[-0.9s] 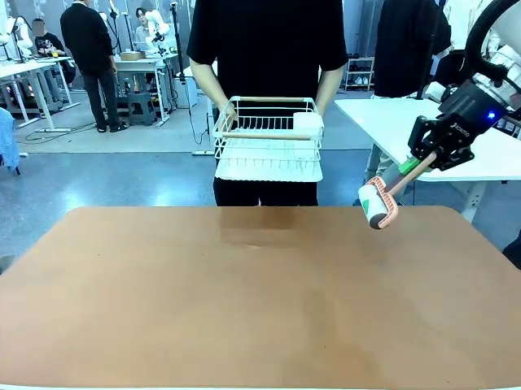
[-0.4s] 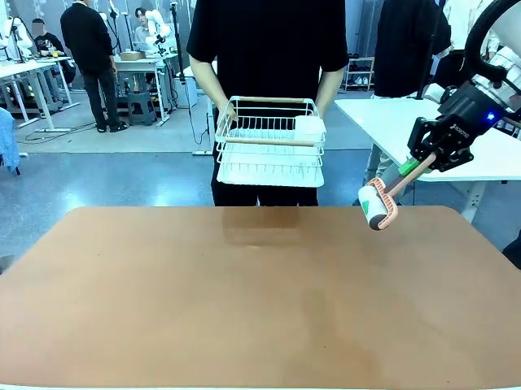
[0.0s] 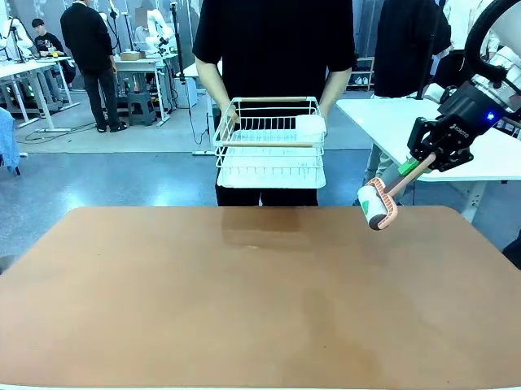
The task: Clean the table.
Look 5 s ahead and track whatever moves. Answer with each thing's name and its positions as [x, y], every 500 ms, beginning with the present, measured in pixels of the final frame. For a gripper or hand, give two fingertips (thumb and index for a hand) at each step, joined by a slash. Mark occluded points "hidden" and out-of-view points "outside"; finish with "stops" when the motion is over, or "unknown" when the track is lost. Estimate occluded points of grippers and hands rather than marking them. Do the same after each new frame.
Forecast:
white wire dish rack: [270, 145] [256, 171] [252, 227] [255, 238] [257, 248] [259, 258] stops
pink lint roller: [387, 197] [387, 197] [387, 197] [387, 197] [387, 197] [387, 197] [398, 195] [409, 194] [413, 197] [409, 208] [405, 220]
human hand on the left: [239, 123]/[230, 135] [225, 137]/[214, 154] [210, 180]/[196, 193] [215, 180]/[204, 191] [220, 181]/[211, 190] [225, 181]/[218, 188] [223, 182]/[215, 189] [220, 182]/[211, 190] [217, 183]/[208, 192] [214, 185]/[205, 194] [211, 186]/[203, 195]
human hand on the right: [314, 122]/[320, 136] [309, 144]/[313, 161] [310, 182]/[318, 198] [317, 182]/[323, 196] [324, 182]/[328, 193] [331, 182]/[333, 190] [321, 182]/[324, 191] [312, 182]/[315, 191] [304, 182]/[307, 192] [298, 183]/[301, 193] [294, 183]/[296, 194]
robot's right gripper: [410, 178]/[403, 173] [410, 178]/[403, 173] [410, 178]/[403, 173] [410, 178]/[403, 173] [410, 178]/[403, 173] [410, 178]/[403, 173] [410, 178]/[403, 173] [421, 171]/[414, 165] [441, 192]/[438, 185] [431, 201]/[429, 194] [424, 214]/[423, 207]

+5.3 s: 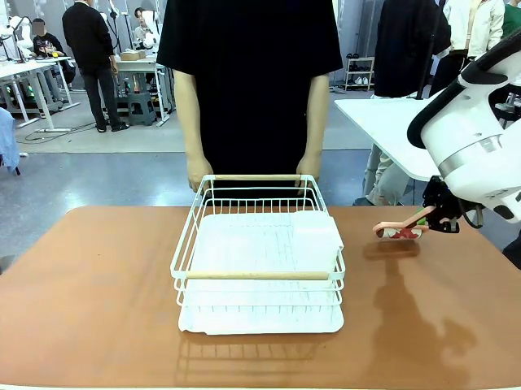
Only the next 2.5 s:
pink lint roller: [403, 227] [400, 234] [402, 237] [403, 243] stops
human hand on the left: [211, 186]/[203, 195] [211, 186]/[203, 195] [210, 186]/[202, 195] [207, 187]/[199, 196] [204, 188]/[196, 197] [199, 189]/[194, 199]
robot's right gripper: [421, 224]/[420, 217] [423, 238]/[417, 213] [430, 254]/[420, 220] [431, 249]/[414, 214] [440, 240]/[420, 206] [437, 243]/[417, 209]

